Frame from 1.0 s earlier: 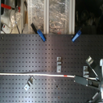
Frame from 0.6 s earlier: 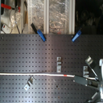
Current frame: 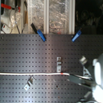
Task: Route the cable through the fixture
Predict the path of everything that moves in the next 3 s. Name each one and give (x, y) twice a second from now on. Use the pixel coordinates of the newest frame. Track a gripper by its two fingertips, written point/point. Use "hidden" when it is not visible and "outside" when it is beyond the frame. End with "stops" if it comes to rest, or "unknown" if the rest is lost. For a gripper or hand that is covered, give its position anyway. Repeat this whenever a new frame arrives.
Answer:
white cable with red mark: (48, 74) (45, 74) (42, 74) (40, 73) (40, 74) (40, 73) (40, 73)
robot's right gripper: (88, 49)/(88, 47) (81, 49)/(81, 48) (79, 49)/(79, 48) (73, 49)/(73, 48) (73, 50)/(74, 49) (73, 49)/(73, 48) (72, 49)/(72, 48)

